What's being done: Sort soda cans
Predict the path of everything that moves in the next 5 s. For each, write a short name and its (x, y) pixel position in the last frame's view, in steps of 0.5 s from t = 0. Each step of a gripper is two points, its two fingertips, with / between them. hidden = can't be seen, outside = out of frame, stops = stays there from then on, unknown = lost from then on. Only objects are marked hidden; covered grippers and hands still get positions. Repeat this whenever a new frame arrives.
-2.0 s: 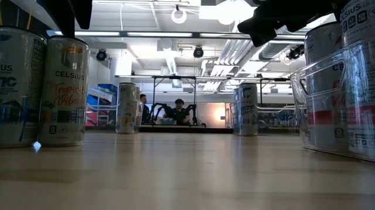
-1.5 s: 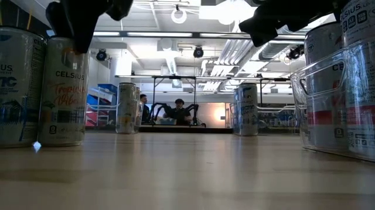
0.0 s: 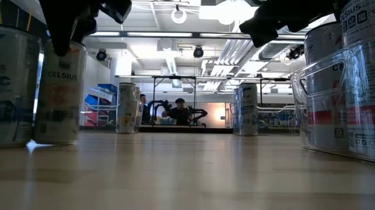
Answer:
white and orange Celsius Tropical Vibe can: (60, 92) (99, 70) (121, 61) (109, 55) (97, 75) (105, 93) (112, 108) stops
robot's left gripper: (69, 60)/(61, 55) (117, 35)/(115, 30) (122, 44)/(117, 43) (108, 34)/(105, 34) (98, 59)/(92, 60) (108, 84)/(103, 85) (117, 93)/(112, 93) (119, 93)/(115, 94) (117, 92)/(113, 94) (114, 75)/(113, 76) (134, 41)/(139, 36)
robot's right gripper: (257, 16)/(241, 29) (256, 15)/(241, 28) (256, 15)/(241, 29) (254, 17)/(240, 30) (251, 19)/(238, 31) (248, 20)/(236, 32) (245, 21)/(235, 34) (245, 21)/(235, 34) (245, 21)/(235, 34) (245, 21)/(235, 34) (246, 17)/(235, 31)

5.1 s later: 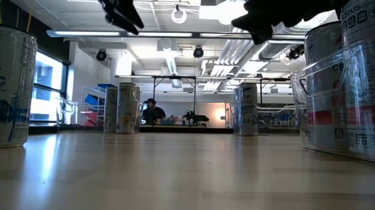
white and blue Celsius Arctic Vibe can: (5, 86) (5, 86) (5, 86) (5, 86) (5, 86) (5, 86) (5, 86) (59, 84) (113, 81) (145, 88) (178, 96)
robot's left gripper: (139, 35)/(144, 30) outside outside (152, 6)/outside (106, 39)/(100, 22) (15, 21)/outside outside (21, 68)/(18, 62) (109, 66)/(119, 55) (185, 71)/(196, 64) (201, 82)/(213, 76)
robot's right gripper: (244, 9)/(233, 23) outside/(222, 8) (223, 12)/(213, 25) (223, 12)/(213, 23) (224, 16)/(214, 27) (230, 15)/(217, 26) (231, 14)/(218, 25) (232, 7)/(218, 19) outside/(251, 5) (268, 17)/(263, 29) (270, 23)/(265, 33)

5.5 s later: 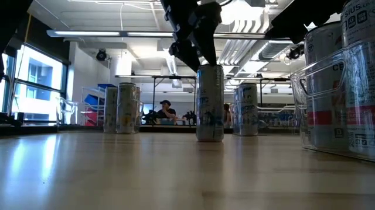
white and blue Celsius Arctic Vibe can: (210, 103) (210, 103) (210, 103) (210, 103) (211, 103) (213, 103) (215, 103) (221, 103) (227, 103) (232, 103) (233, 102)
robot's left gripper: (201, 74)/(213, 66) (182, 45)/(192, 40) (167, 59)/(179, 51) (175, 67)/(189, 61) (195, 104)/(210, 108) (204, 107)/(220, 109) (193, 115)/(209, 118) (207, 125)/(222, 130) (199, 120)/(215, 125) (221, 110)/(235, 113) (215, 109)/(232, 111)
robot's right gripper: (272, 26)/(266, 36) (255, 33)/(249, 42) (242, 17)/(231, 35) (203, 48)/(206, 57) (202, 60)/(208, 65) (234, 55)/(235, 61) (236, 70)/(239, 77) (230, 84)/(235, 90) (230, 80)/(234, 87) (231, 82)/(235, 88) (233, 69)/(239, 78)

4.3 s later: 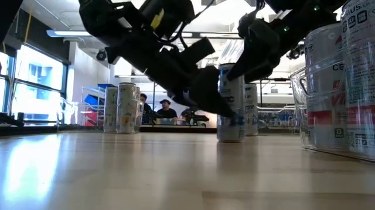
white and blue Celsius Arctic Vibe can: (231, 103) (233, 103) (232, 102) (232, 102) (236, 99) (248, 101) (259, 103) (261, 109) (260, 112) stops
robot's left gripper: (217, 112)/(231, 116) (215, 108)/(232, 111) (228, 97)/(245, 95) (230, 84)/(249, 80) (217, 81)/(237, 78) (217, 80)/(237, 77) (218, 80)/(238, 77) (218, 80)/(238, 76) (218, 80)/(238, 76) (218, 78)/(238, 75) (174, 10)/(171, 3)
robot's right gripper: (228, 78)/(232, 85) (235, 73)/(239, 81) (231, 67)/(236, 76) (228, 79)/(232, 84) (233, 31)/(236, 39) (260, 32)/(266, 35) (262, 76)/(269, 77) (255, 97)/(262, 98) (256, 98)/(265, 100) (261, 67)/(270, 71) (253, 20)/(251, 35)

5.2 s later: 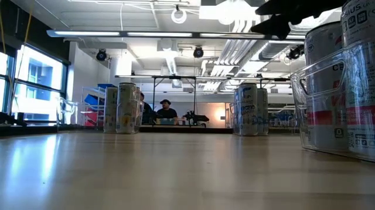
white and blue Celsius Arctic Vibe can: hidden hidden (1, 34) hidden hidden hidden hidden hidden (180, 80) (179, 93) (194, 96)
robot's left gripper: outside outside outside outside outside outside outside (9, 29)/outside (159, 53)/(170, 41) (168, 73)/(181, 66) (182, 76)/(197, 66)
robot's right gripper: (255, 14)/(251, 30) (255, 12)/(252, 27) (254, 11)/(251, 26) (254, 11)/(251, 26) (255, 13)/(252, 28) (255, 14)/(252, 28) (255, 14)/(252, 28) (255, 13)/(252, 29) (255, 15)/(252, 31) (243, 46)/(241, 58) (233, 51)/(232, 63)

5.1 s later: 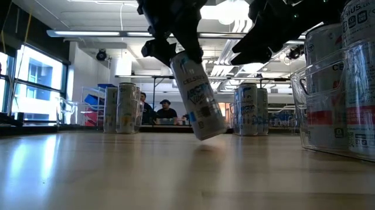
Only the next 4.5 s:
white and blue Celsius Arctic Vibe can: (198, 95) (184, 92) (172, 99) (169, 100) (168, 100) (168, 100) (164, 100) (162, 100) (168, 100) (182, 96)
robot's left gripper: (184, 75)/(199, 64) (176, 71)/(190, 63) (164, 78)/(177, 74) (164, 80)/(176, 75) (164, 59)/(177, 50) (135, 46)/(150, 41) (139, 64)/(158, 55) (136, 60)/(153, 51) (145, 86)/(163, 87) (159, 75)/(177, 72)
robot's right gripper: (233, 51)/(232, 63) (234, 52)/(232, 64) (234, 52)/(232, 64) (234, 52)/(232, 63) (227, 45)/(223, 57) (170, 39)/(172, 50) (156, 57)/(163, 65) (157, 57)/(165, 65) (157, 65)/(165, 74) (163, 73)/(169, 79)

